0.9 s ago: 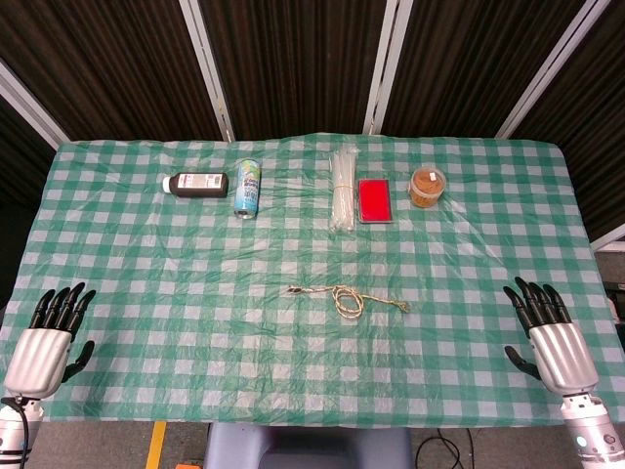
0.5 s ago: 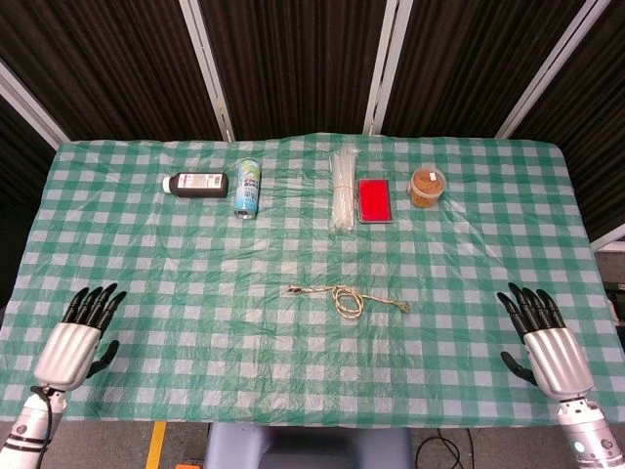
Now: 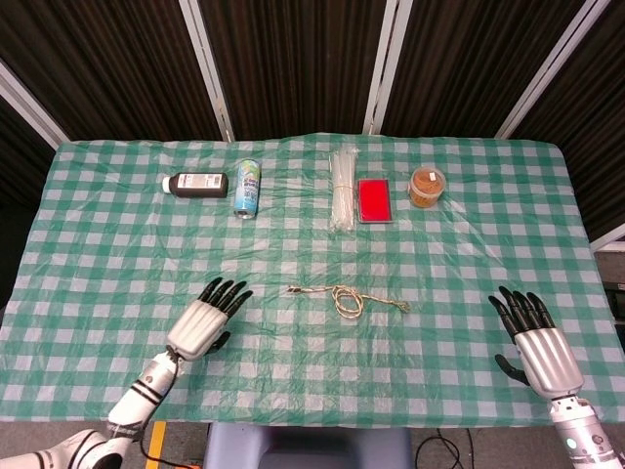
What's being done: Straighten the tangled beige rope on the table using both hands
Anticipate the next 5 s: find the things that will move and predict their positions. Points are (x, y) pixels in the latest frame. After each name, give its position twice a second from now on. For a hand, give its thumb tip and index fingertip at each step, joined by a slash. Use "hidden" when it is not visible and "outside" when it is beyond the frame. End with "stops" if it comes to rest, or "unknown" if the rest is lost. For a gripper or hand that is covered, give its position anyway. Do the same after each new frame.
beige rope: (349, 300) (349, 300) (349, 300) (349, 300) (348, 300) (344, 301) (340, 302) (335, 301) (332, 300) (330, 299) (327, 299)
left robot hand: (228, 333)/(252, 292) (279, 303)/(292, 284) (294, 297)/(303, 284) (298, 293)/(304, 286) (296, 292)/(300, 288) (293, 295)/(296, 291) (286, 297)/(289, 293) (279, 295)/(282, 291) (275, 292)/(279, 289) (273, 291)/(276, 287) (271, 289)/(273, 286)
right robot hand: (496, 356)/(489, 297) (511, 353)/(508, 292) (514, 349)/(513, 289) (517, 347)/(517, 286) (512, 344)/(511, 284) (486, 329)/(476, 275) (427, 309)/(411, 273) (397, 299)/(383, 274) (383, 292)/(375, 276) (378, 286)/(373, 278) (373, 286)/(369, 278)

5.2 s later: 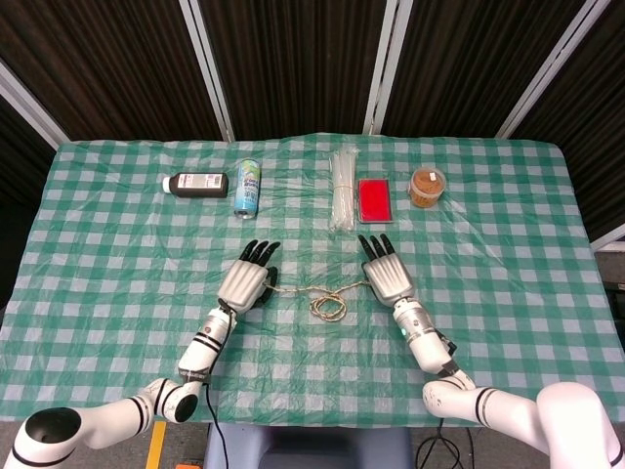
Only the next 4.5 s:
beige rope: (326, 299) (327, 295) (337, 287) (337, 288) (338, 294) (339, 295) (339, 297) (338, 291) stops
left robot hand: (270, 288)/(272, 285) (249, 283)/(252, 280) (220, 284)/(223, 280) (188, 288)/(191, 284) (164, 291)/(167, 287) (155, 293)/(158, 289) (157, 295)/(161, 290) (156, 295)/(160, 274) (120, 313)/(121, 266) (84, 339)/(84, 289)
right robot hand: (371, 285)/(367, 278) (392, 280)/(388, 273) (447, 280)/(444, 274) (489, 289)/(487, 283) (512, 296)/(510, 290) (523, 298)/(521, 293) (518, 300)/(515, 291) (518, 300)/(511, 270) (531, 312)/(531, 263) (547, 339)/(553, 284)

